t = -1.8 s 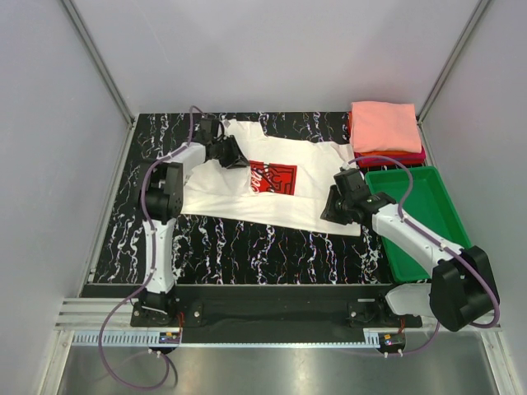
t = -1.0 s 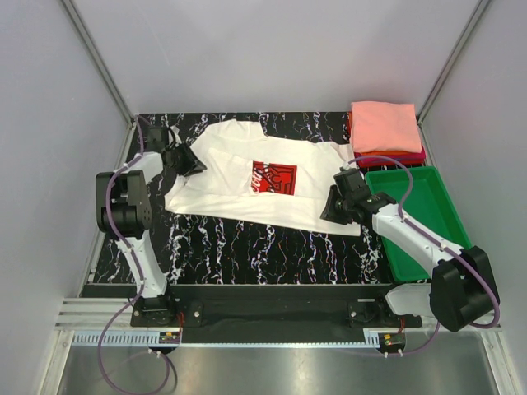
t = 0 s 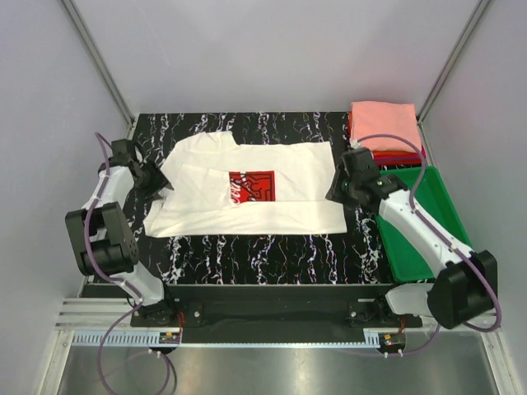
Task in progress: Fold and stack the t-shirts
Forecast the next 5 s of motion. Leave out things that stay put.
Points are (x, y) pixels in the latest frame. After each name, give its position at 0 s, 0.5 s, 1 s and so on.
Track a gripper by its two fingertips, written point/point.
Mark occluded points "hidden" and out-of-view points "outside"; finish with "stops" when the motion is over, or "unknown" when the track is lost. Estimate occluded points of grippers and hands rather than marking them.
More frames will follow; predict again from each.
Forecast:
robot's left gripper: (162, 197)/(172, 189) (162, 147)/(171, 139) (171, 144)/(180, 137) (176, 144)/(185, 137) (182, 140)/(185, 138) (185, 135)/(185, 135) (173, 129)/(173, 129) (173, 141)/(173, 141) (165, 148)/(165, 148) (163, 159)/(163, 159) (159, 163)/(159, 163)
robot's right gripper: (328, 197)/(334, 199) (321, 135)/(329, 137) (331, 144)/(339, 146) (328, 146)/(335, 148) (325, 144)/(333, 147) (329, 145)/(329, 145) (335, 140)/(335, 140) (337, 147)/(337, 147) (339, 152)/(339, 152) (341, 162)/(341, 162) (342, 171)/(342, 171)

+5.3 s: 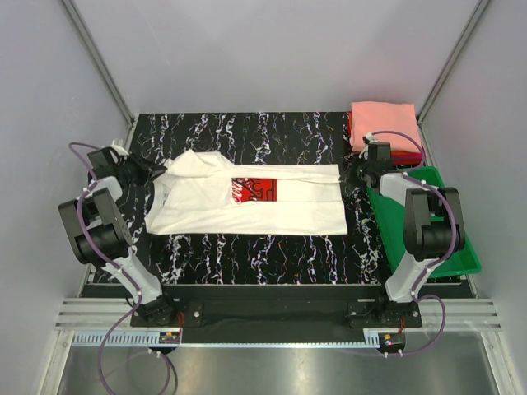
robot's left gripper: (164, 169)/(166, 167) (182, 149)/(190, 145) (188, 160)/(191, 158) (184, 149)/(184, 149) (175, 160)/(175, 160) (176, 174)/(176, 174) (177, 189)/(177, 189) (179, 198)/(179, 198) stops
robot's right gripper: (341, 178)/(341, 178) (340, 180)/(340, 180) (339, 184)/(339, 184) (339, 184)/(339, 184) (341, 181)/(341, 181) (344, 185)/(344, 185) (343, 189)/(344, 189) (343, 187)/(346, 189) (343, 191)/(345, 194) stops

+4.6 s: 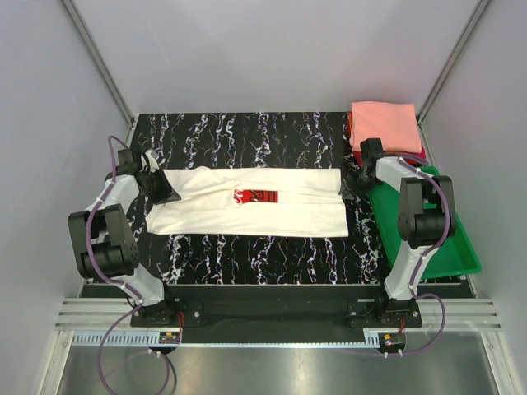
robot's left gripper: (179, 197)/(179, 197) (180, 197)/(180, 197) (181, 197)/(181, 197) (181, 196)/(181, 196) (181, 196)/(181, 196) (181, 196)/(181, 196) (181, 196)/(181, 196) (181, 196)/(181, 196) (175, 186)/(175, 186) (170, 182)/(170, 182) (168, 207)/(173, 203)
robot's right gripper: (341, 194)/(343, 197) (342, 193)/(344, 196) (339, 190)/(342, 194) (340, 190)/(344, 194) (339, 188)/(343, 192) (344, 183)/(347, 188) (339, 188)/(343, 194) (338, 191)/(341, 196) (341, 190)/(341, 190) (344, 188)/(344, 188) (340, 193)/(344, 197)

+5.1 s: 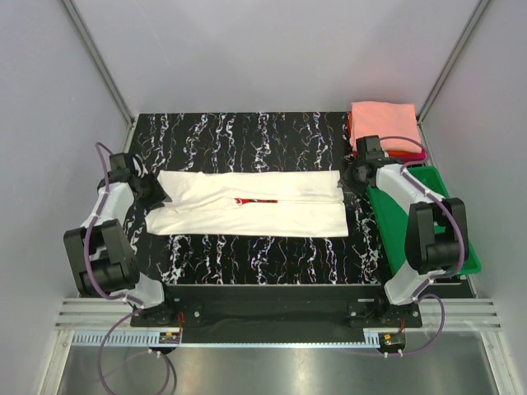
robot's left gripper: (166, 204)/(171, 200) (241, 168)/(245, 167) (254, 203)/(258, 202) (256, 190)/(260, 189) (254, 186)/(258, 185) (254, 182)/(258, 181) (251, 164)/(258, 163) (194, 177)/(203, 175) (202, 174)/(211, 173) (204, 173)/(212, 172) (216, 170)/(216, 170)
robot's right gripper: (339, 187)/(343, 190) (316, 192)/(316, 192) (322, 203)/(322, 203) (330, 196)/(330, 196) (327, 187)/(327, 187) (325, 177)/(325, 177) (326, 165)/(326, 165) (312, 146)/(314, 147) (298, 171)/(301, 172) (287, 168)/(292, 169) (249, 171)/(256, 172)

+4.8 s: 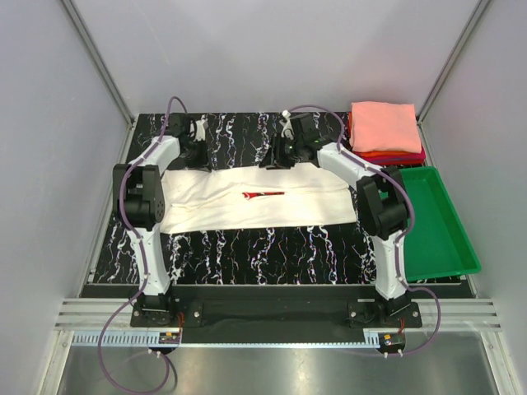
robot's left gripper: (211, 170)/(211, 170) (222, 171)/(222, 171) (240, 196)/(245, 195) (190, 183)/(201, 180) (188, 197)/(199, 193) (190, 188)/(200, 184) (196, 183)/(203, 181) (201, 182)/(201, 182) (194, 183)/(194, 183) (195, 204)/(195, 204) (195, 212)/(195, 212)
robot's right gripper: (261, 167)/(267, 168) (244, 176)/(251, 177) (254, 185)/(261, 186) (250, 181)/(257, 181) (241, 198)/(247, 198) (241, 201)/(247, 200) (238, 195)/(242, 194) (239, 193)/(239, 193) (241, 195)/(241, 195) (241, 189)/(241, 189) (240, 199)/(244, 198)

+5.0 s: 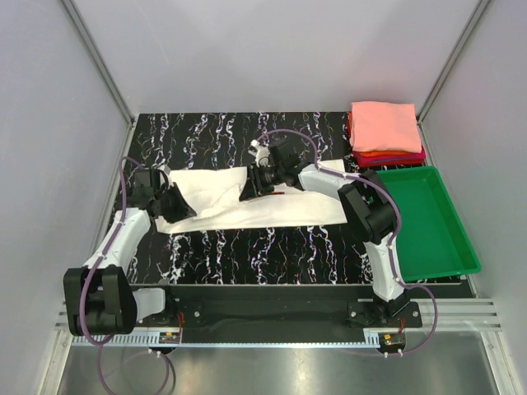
robot's left gripper: (195, 213)/(195, 213) (196, 227)/(196, 227) (196, 227)/(196, 227) (197, 227)/(197, 227) (197, 226)/(197, 226) (195, 227)/(195, 227) (193, 228)/(193, 228) (192, 210)/(192, 210) (187, 197)/(187, 197) (177, 198)/(181, 195) (189, 199)/(195, 195)
robot's right gripper: (240, 200)/(245, 199) (247, 204)/(254, 205) (244, 213)/(251, 214) (242, 216)/(248, 217) (245, 218)/(245, 218) (246, 225)/(246, 225) (243, 226)/(243, 226) (238, 205)/(238, 205) (239, 196)/(240, 196) (241, 193)/(245, 195) (236, 194)/(238, 194)

